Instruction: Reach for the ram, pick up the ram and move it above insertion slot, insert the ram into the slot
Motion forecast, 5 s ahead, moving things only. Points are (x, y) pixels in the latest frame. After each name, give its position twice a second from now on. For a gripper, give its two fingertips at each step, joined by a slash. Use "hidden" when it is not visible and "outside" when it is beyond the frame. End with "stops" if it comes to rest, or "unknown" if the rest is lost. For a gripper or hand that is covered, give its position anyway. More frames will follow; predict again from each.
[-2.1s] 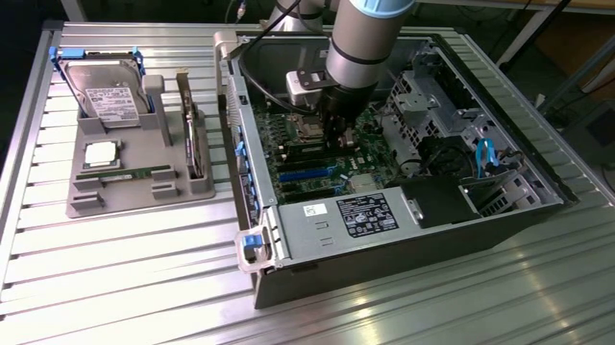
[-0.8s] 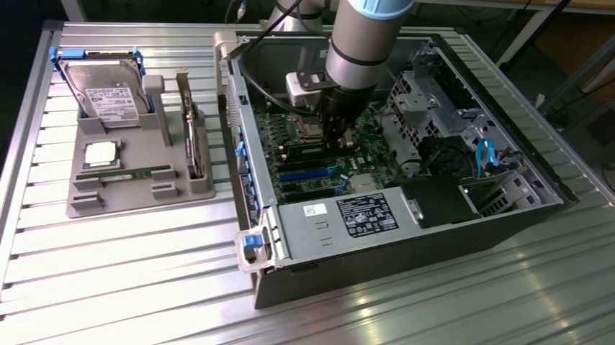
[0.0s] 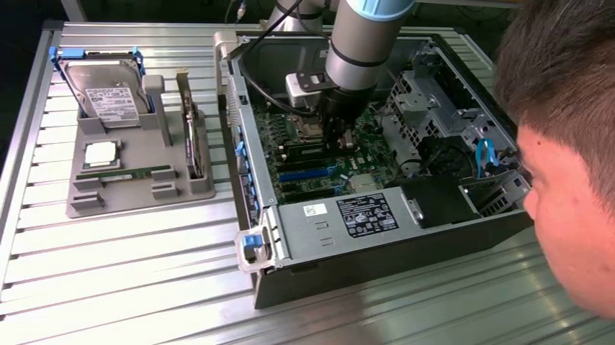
black robot gripper: (332, 149)/(331, 145) (332, 149)/(330, 145) (332, 149)/(330, 145) (332, 149)/(330, 145) (332, 150)/(330, 145) (332, 150)/(330, 146) (332, 150)/(330, 146) (332, 153)/(329, 144) (334, 156)/(328, 141) (335, 160)/(327, 139) (338, 153)/(329, 130)

